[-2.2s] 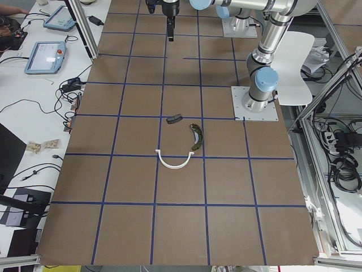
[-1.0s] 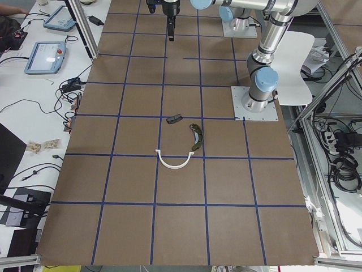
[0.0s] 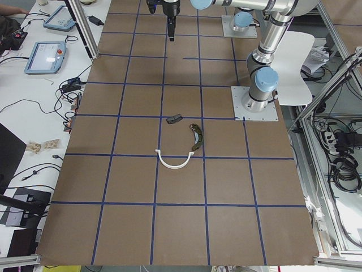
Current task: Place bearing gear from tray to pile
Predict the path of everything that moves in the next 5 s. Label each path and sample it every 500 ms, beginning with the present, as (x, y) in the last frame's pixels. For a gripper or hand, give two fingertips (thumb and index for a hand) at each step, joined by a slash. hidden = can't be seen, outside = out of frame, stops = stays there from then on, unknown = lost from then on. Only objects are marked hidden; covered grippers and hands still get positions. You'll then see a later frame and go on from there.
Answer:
robot's left gripper: (172, 41)/(173, 29) (173, 42)/(174, 30) (173, 43)/(174, 30) (173, 43)/(174, 30) (174, 43)/(174, 31) (171, 44)/(171, 32) (169, 52)/(169, 41) (172, 66)/(172, 56) (174, 70)/(174, 61) (173, 71)/(173, 62) (172, 70)/(172, 65)
robot's right gripper: outside (171, 18)/(172, 17) (170, 45)/(171, 44) (169, 52)/(171, 49) (163, 32)/(167, 26) outside outside outside outside outside outside

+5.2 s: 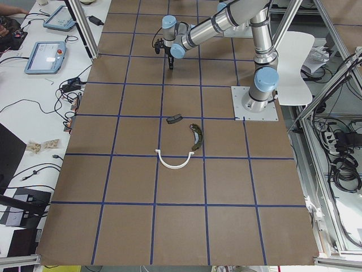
small black bearing gear: (171, 69) (167, 84) (164, 100) (161, 116) (165, 124) (169, 132) (171, 135) stops
robot's left gripper: (172, 70)/(172, 66) (168, 70)/(168, 68) (160, 85)/(161, 82) (163, 118)/(164, 115) (172, 137)/(173, 133) (164, 131)/(166, 120) (157, 114)/(161, 101) (157, 106)/(160, 94) (157, 105)/(160, 93) (160, 104)/(162, 91) (161, 104)/(162, 92)
robot's right gripper: outside outside outside outside outside outside outside outside outside (167, 18)/(168, 17) (164, 46)/(166, 44)

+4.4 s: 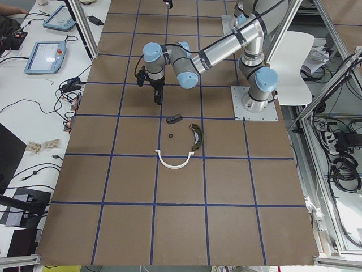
small black bearing gear: hidden hidden hidden hidden hidden (154, 66) (154, 66) (154, 66) (154, 66) (153, 71) (151, 77)
robot's left gripper: (160, 104)/(161, 92) (161, 104)/(162, 91) (160, 102)/(162, 90) (160, 99)/(161, 87) (161, 89)/(161, 77) (163, 72)/(158, 63) (161, 65)/(153, 57) (160, 67)/(151, 60) (158, 68)/(152, 63) (153, 66)/(152, 65) (151, 77)/(151, 76)
robot's right gripper: (169, 9)/(171, 8) (164, 41)/(166, 39) (164, 50)/(166, 48) (161, 47)/(166, 42) (156, 28)/(163, 23) (157, 8)/(163, 2) outside outside outside outside outside

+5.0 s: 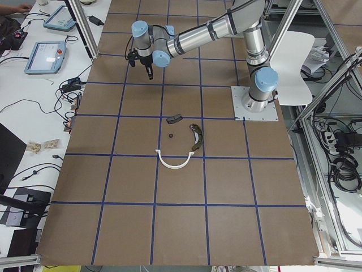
small black bearing gear: (151, 78) (160, 103) (165, 115) (169, 125) hidden hidden hidden (170, 126) stops
human hand on the left: (27, 12)/(32, 7) (26, 16)/(41, 10) (25, 17)/(39, 10) (24, 18)/(36, 10) (18, 12)/(27, 7) (11, 6)/(18, 3) (13, 6)/(19, 2) (28, 13)/(34, 5) (27, 13)/(33, 6) stops
robot's left gripper: (152, 79)/(151, 78) (162, 105)/(162, 103) (169, 123)/(169, 121) (171, 126)/(171, 124) (170, 126)/(170, 124) (171, 132)/(171, 124) (172, 138)/(171, 124) (165, 124)/(165, 110) (158, 76)/(158, 64) (173, 48)/(172, 37) (176, 44)/(174, 32)

